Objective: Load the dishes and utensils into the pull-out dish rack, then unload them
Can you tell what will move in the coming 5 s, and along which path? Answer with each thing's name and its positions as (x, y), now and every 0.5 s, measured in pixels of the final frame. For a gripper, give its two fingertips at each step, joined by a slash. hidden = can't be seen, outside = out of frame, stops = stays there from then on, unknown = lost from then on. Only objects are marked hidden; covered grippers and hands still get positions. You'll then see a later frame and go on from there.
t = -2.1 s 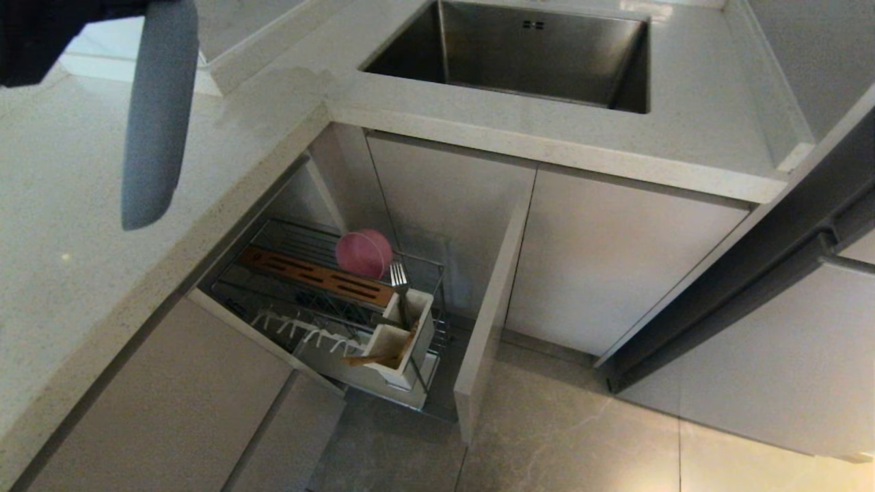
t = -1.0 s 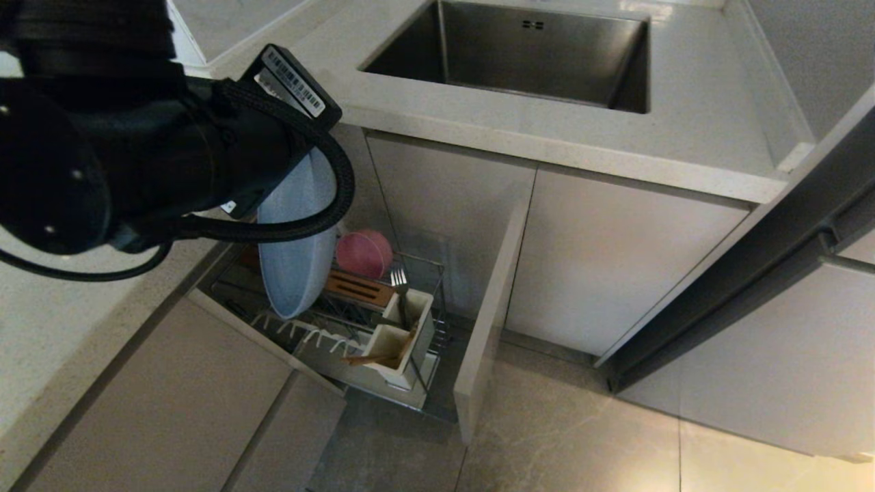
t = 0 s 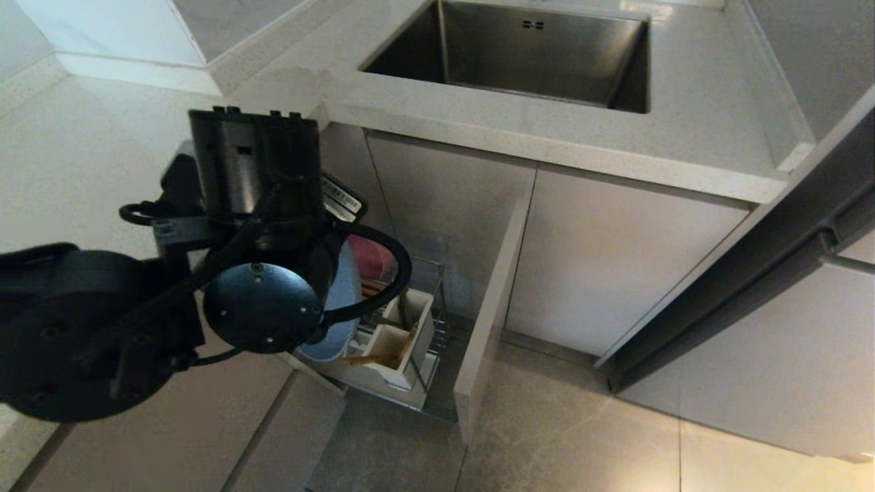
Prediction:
blue plate: (320, 291) (323, 293) (330, 293) (340, 292) (341, 288) (342, 284) (343, 280) (345, 275) (347, 270) (348, 270) (355, 274)
robot's left gripper: (320, 209)/(322, 208) (318, 218)/(319, 216) (310, 216)/(310, 215) (325, 225)/(326, 223) (313, 220)/(314, 218) (324, 223)/(325, 221) (330, 229)/(331, 228) (332, 228)/(332, 226) (332, 207)/(332, 206) (334, 208)/(334, 206) (339, 215)/(340, 214)

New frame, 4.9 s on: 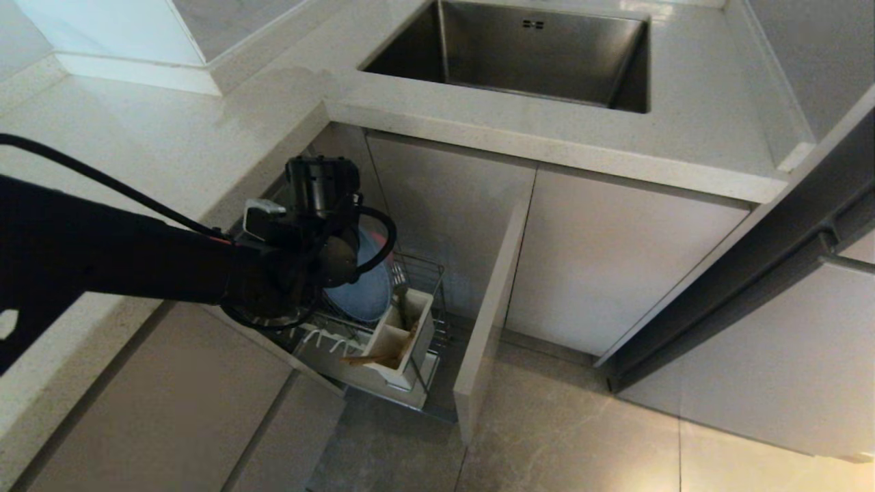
blue plate: (355, 273) (353, 281) (351, 286) (350, 290) (347, 298) (344, 308) (342, 312) stops
robot's left gripper: (339, 213)/(339, 212) (337, 227)/(338, 226) (337, 238)/(338, 236) (339, 253)/(339, 252) (340, 260)/(340, 259) (340, 269)/(341, 268) (337, 284)/(346, 256) (334, 290)/(349, 245) (330, 282)/(347, 228) (328, 284)/(347, 228) (323, 310)/(349, 255)

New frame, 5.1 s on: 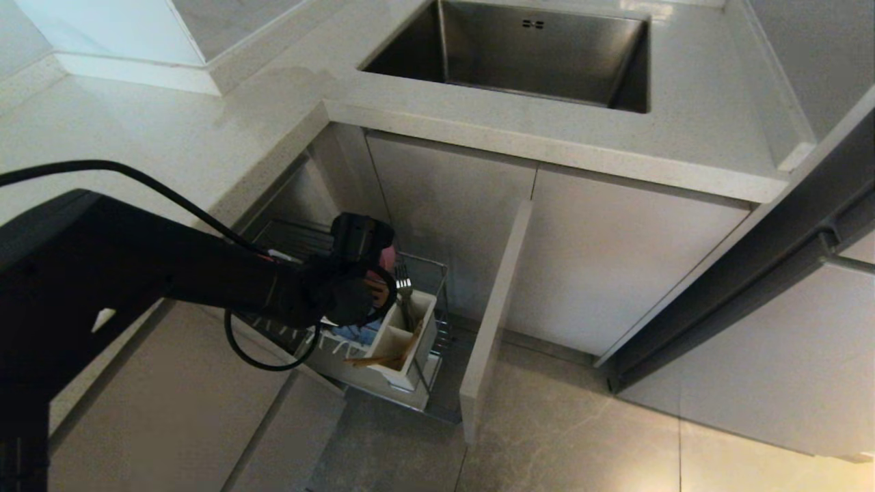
robot's left gripper: (322, 309)/(347, 254) (318, 280)/(345, 222) (323, 260)/(362, 199) (311, 204)/(334, 174) (172, 110)/(174, 108) outside outside outside outside outside outside

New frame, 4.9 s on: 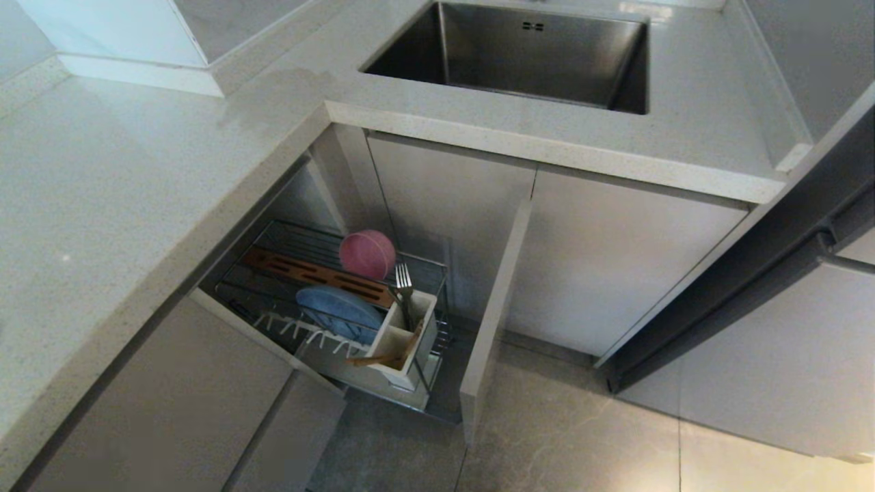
robot's left gripper: outside outside outside outside (171, 244)/(173, 243) (269, 282)/(271, 281) (295, 288)/(296, 288) (314, 293)/(315, 292) (346, 302)/(347, 302) (328, 317)/(363, 296) (322, 318)/(369, 290)

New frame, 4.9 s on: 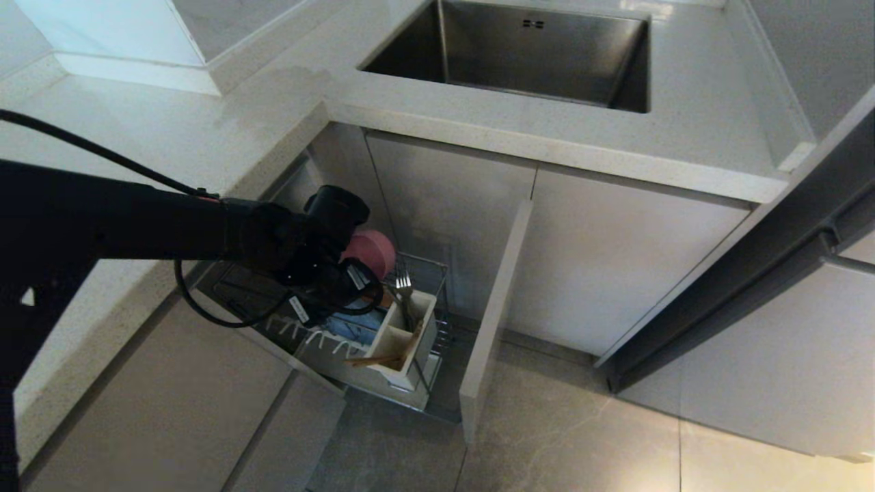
blue plate: (339, 316) (339, 316) (339, 316) (339, 316) (339, 316) (337, 313) (335, 302) (334, 282) (333, 262) (342, 238) (333, 188)
robot's left gripper: (323, 318)/(369, 290) (321, 316)/(371, 287) (318, 319)/(369, 289) (317, 318)/(368, 288) (324, 312)/(360, 291) (336, 303)/(347, 296) (335, 286)/(347, 279) (352, 260)/(355, 258) (363, 243)/(366, 241) (394, 234)/(398, 233) (404, 194)/(408, 193)

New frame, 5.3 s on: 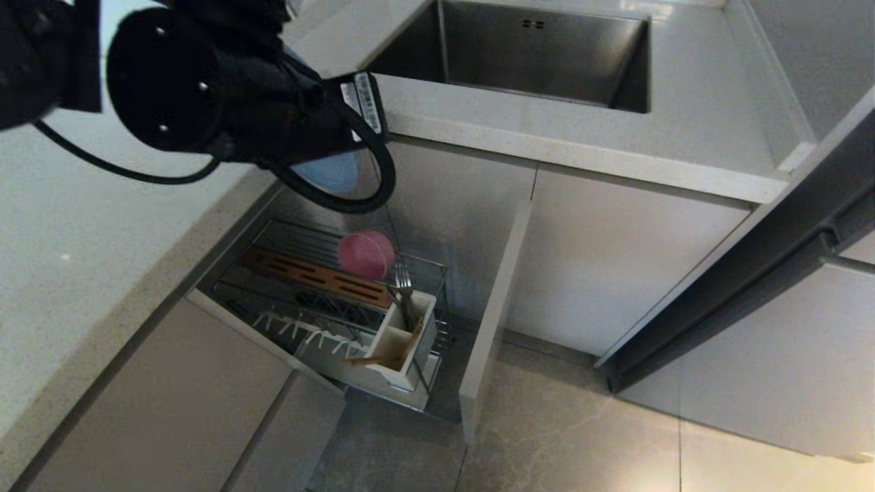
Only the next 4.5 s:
blue plate: (297, 134) (111, 98) (0, 108) (0, 158) (7, 181) (18, 193) (22, 200) (37, 201) (48, 198) (49, 197)
robot's left gripper: (351, 131)/(356, 130) (162, 55)/(168, 54) (29, 124)/(36, 125) (39, 190)/(45, 191) (46, 216)/(52, 218) (55, 221)/(60, 223) (51, 241)/(56, 244) (40, 233)/(67, 246) (11, 203)/(87, 236) (2, 171)/(98, 209)

